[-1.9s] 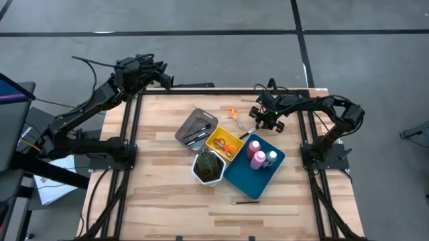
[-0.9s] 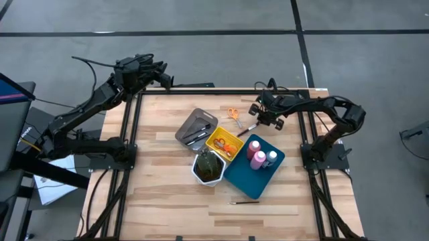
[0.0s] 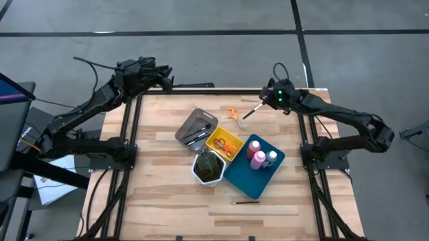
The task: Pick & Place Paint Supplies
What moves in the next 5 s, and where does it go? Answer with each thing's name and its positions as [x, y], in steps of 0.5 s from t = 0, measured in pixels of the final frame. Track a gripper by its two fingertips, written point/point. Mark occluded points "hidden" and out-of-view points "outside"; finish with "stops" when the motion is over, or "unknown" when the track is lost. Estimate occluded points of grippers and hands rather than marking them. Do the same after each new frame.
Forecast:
thick black paintbrush with silver ferrule: [255, 109] [243, 94] [231, 78] [210, 72] [197, 74] [191, 79] [189, 83] [189, 84] stops
robot's left gripper: [169, 67]/[172, 68] [180, 68]/[183, 71] [180, 67]/[186, 74] [184, 72]/[190, 81] [184, 73]/[190, 81] [187, 80]/[192, 88] [190, 88]/[193, 94] [191, 91]/[192, 93] stops
robot's right gripper: [265, 100]/[265, 100] [260, 84]/[260, 84] [242, 65]/[242, 65] [214, 56]/[214, 56] [198, 58]/[198, 58] [192, 65]/[192, 65] [191, 67]/[191, 67] [191, 68]/[191, 68] [190, 70]/[191, 68] [191, 65]/[192, 61] [202, 66]/[205, 63]

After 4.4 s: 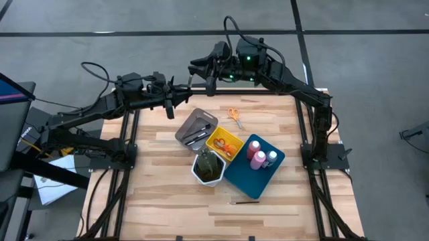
thick black paintbrush with silver ferrule: [190, 84] [190, 86] [191, 88] [192, 91] [194, 95] [197, 100] [199, 107] [200, 123] [199, 132] [196, 136] [197, 136]
robot's left gripper: [192, 91]/[192, 92] [191, 94]/[192, 95] [191, 96]/[191, 97] [192, 98]/[193, 99] [192, 101]/[193, 102] [192, 101]/[193, 102] [198, 114]/[199, 115] [201, 129]/[201, 130] [195, 138]/[196, 139] stops
robot's right gripper: [190, 67]/[192, 63] [198, 65]/[201, 61] [221, 71]/[223, 66] [247, 97]/[247, 92] [267, 112]/[266, 109] [275, 111]/[275, 109] [275, 110]/[275, 108] [275, 110]/[275, 108] [275, 109]/[275, 107] [275, 108]/[275, 106] [276, 105]/[276, 104]

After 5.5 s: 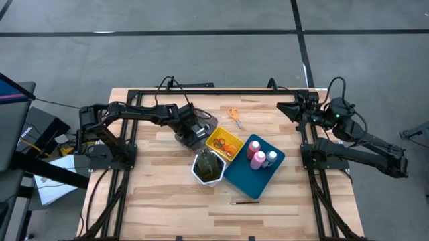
robot's left gripper: [193, 137]/[194, 138] [193, 133]/[195, 135] [190, 117]/[192, 120] [181, 104]/[183, 107] [174, 107]/[175, 110] [169, 132]/[170, 135] [164, 141]/[165, 145] [165, 138]/[165, 142] stops
robot's right gripper: [276, 106]/[276, 104] [276, 106]/[276, 104] [276, 106]/[276, 104] [276, 105]/[276, 103] [280, 110]/[280, 108] [281, 122]/[279, 120] [256, 169]/[255, 167] [233, 223]/[234, 220] outside outside outside/[217, 240]

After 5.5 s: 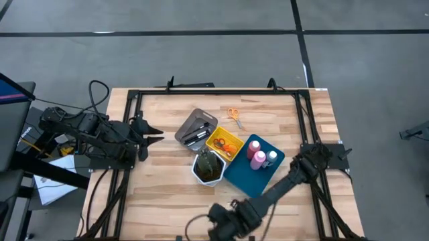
robot's left gripper: [163, 133]/[164, 138] [163, 132]/[164, 137] [164, 132]/[165, 137] [166, 133]/[167, 138] [169, 136]/[169, 140] [169, 136]/[169, 140] [169, 137]/[169, 141] [169, 138]/[169, 143] stops
robot's right gripper: [219, 229]/[220, 227] [224, 213]/[225, 211] [224, 205]/[225, 203] [232, 210]/[232, 207] [229, 207]/[229, 205] [230, 208]/[230, 206] [229, 210]/[229, 207] [229, 209]/[229, 209] [226, 216]/[226, 216] [226, 217]/[226, 216] [227, 216]/[227, 212]

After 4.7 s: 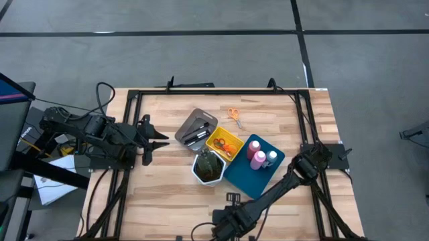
thin black paintbrush: hidden hidden hidden [244, 203] [244, 203] [244, 203] hidden hidden hidden [222, 222] [241, 170]
robot's right gripper: [228, 219]/[228, 215] [226, 212]/[226, 208] [226, 207]/[226, 203] [228, 207]/[228, 203] [230, 205]/[230, 201] [230, 207]/[230, 204] [229, 205]/[229, 205] [227, 216]/[227, 216] [223, 223]/[223, 223] [220, 208]/[220, 208] [240, 150]/[240, 150]

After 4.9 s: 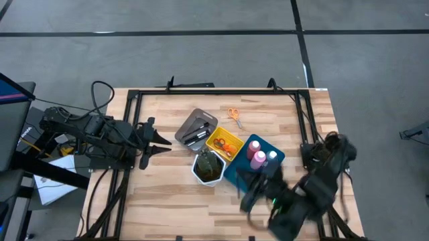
thin black paintbrush: [238, 183] [251, 116] [238, 90] [226, 64] [213, 71] [200, 79] [200, 79] [200, 82] [199, 86] [197, 90] [195, 94]
robot's left gripper: [171, 144]/[171, 149] [172, 136]/[172, 141] [169, 123]/[170, 127] [162, 96]/[165, 100] [173, 82]/[180, 90] [193, 73]/[201, 81] [197, 71]/[203, 78] [200, 74]/[204, 78] [202, 78]/[202, 78] [202, 83]/[203, 84] [199, 95]/[199, 96]
robot's right gripper: [235, 166]/[235, 166] [246, 102]/[246, 101] [241, 71]/[241, 71] [223, 49]/[223, 49] [201, 57]/[201, 57] [197, 65]/[197, 65] [196, 67]/[196, 67] [196, 69]/[196, 69] [196, 70]/[196, 69] [196, 70]/[197, 64] [200, 70]/[201, 64]

